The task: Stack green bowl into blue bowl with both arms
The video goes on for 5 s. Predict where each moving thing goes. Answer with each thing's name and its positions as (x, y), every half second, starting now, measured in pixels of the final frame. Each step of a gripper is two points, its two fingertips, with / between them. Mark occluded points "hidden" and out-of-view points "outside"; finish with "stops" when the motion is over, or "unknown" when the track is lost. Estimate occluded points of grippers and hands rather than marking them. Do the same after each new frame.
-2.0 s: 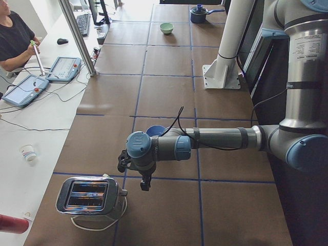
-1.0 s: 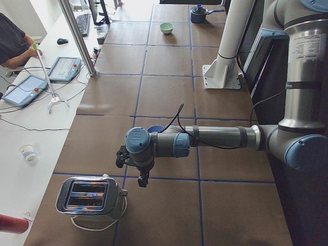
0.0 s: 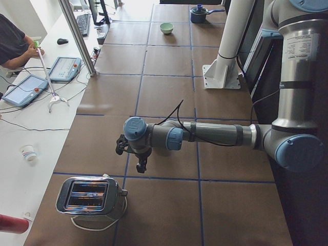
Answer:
blue bowl: hidden hidden hidden (156, 134) (158, 124) (160, 113) (160, 99) (160, 85) (161, 73) stops
robot's left gripper: (145, 169)/(149, 152) (151, 156)/(153, 140) (155, 152)/(156, 138) (157, 151)/(157, 139) (158, 144)/(158, 143) (159, 127)/(159, 127) (151, 97)/(151, 96) (158, 80)/(158, 79) (163, 78)/(163, 77) (165, 77)/(165, 77) (166, 80)/(164, 72)

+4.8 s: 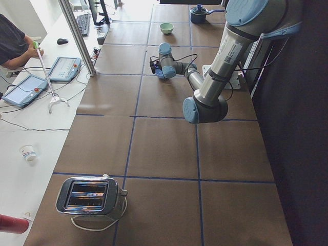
green bowl: (167, 28) (167, 28) (167, 28) (167, 28) (167, 28) (167, 28) (165, 27) (161, 24) (157, 28) (153, 38) (157, 48)
robot's left gripper: (166, 79)/(165, 75) (166, 80)/(163, 70) (165, 76)/(161, 65) (165, 77)/(163, 67) (165, 79)/(163, 68) (164, 79)/(162, 68) (164, 80)/(162, 70) (161, 91)/(159, 81) (156, 112)/(156, 101) (152, 126)/(155, 113) (153, 130)/(157, 118)
robot's right gripper: (158, 1)/outside (158, 1)/outside (160, 8)/(162, 5) (163, 21)/(165, 18) (166, 25)/(167, 22) (166, 26)/(166, 25) (167, 26)/(167, 26) (164, 23)/(164, 23) (157, 24)/(157, 24) (153, 35)/(153, 35) (160, 50)/(160, 50)

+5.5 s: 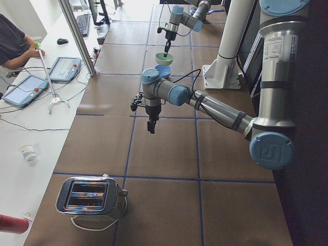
green bowl: (164, 59) (163, 61) (162, 63) (162, 67) stops
robot's left gripper: (153, 133)/(157, 121) (153, 133)/(157, 121) (153, 133)/(157, 121) (153, 133)/(157, 121) (153, 133)/(157, 120) (153, 134)/(157, 122) (150, 141)/(153, 128) (146, 159)/(151, 143) (146, 171)/(150, 153) (147, 180)/(151, 162) (148, 182)/(151, 164)
robot's right gripper: (166, 58)/(166, 58) (165, 61)/(165, 61) (164, 61)/(164, 61) (163, 63)/(164, 62) (159, 59)/(163, 57) (156, 47)/(159, 43) (155, 32)/(156, 27) (157, 17)/(156, 13) (157, 11)/(157, 8) (159, 8)/(159, 5) (161, 5)/(162, 2)

